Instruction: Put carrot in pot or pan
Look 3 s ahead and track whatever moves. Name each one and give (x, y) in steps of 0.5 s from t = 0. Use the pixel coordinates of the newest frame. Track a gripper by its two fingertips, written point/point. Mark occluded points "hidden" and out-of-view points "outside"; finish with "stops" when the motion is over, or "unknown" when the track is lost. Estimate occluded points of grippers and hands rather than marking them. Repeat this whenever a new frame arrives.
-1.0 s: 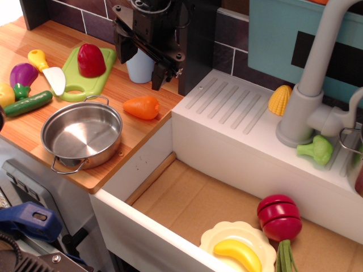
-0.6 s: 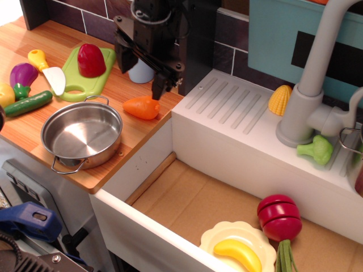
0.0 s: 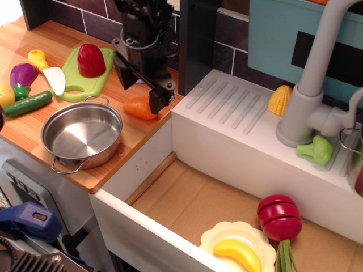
orange toy carrot: (142, 107) (139, 106) (136, 106) (133, 102) (133, 78) (103, 88) (77, 138)
black robot gripper: (125, 89)/(154, 114) (123, 97)/(150, 120) (128, 102)/(151, 120) (126, 99)/(145, 116) (129, 76)/(147, 94) (99, 87)/(120, 105) (95, 81)/(125, 108)

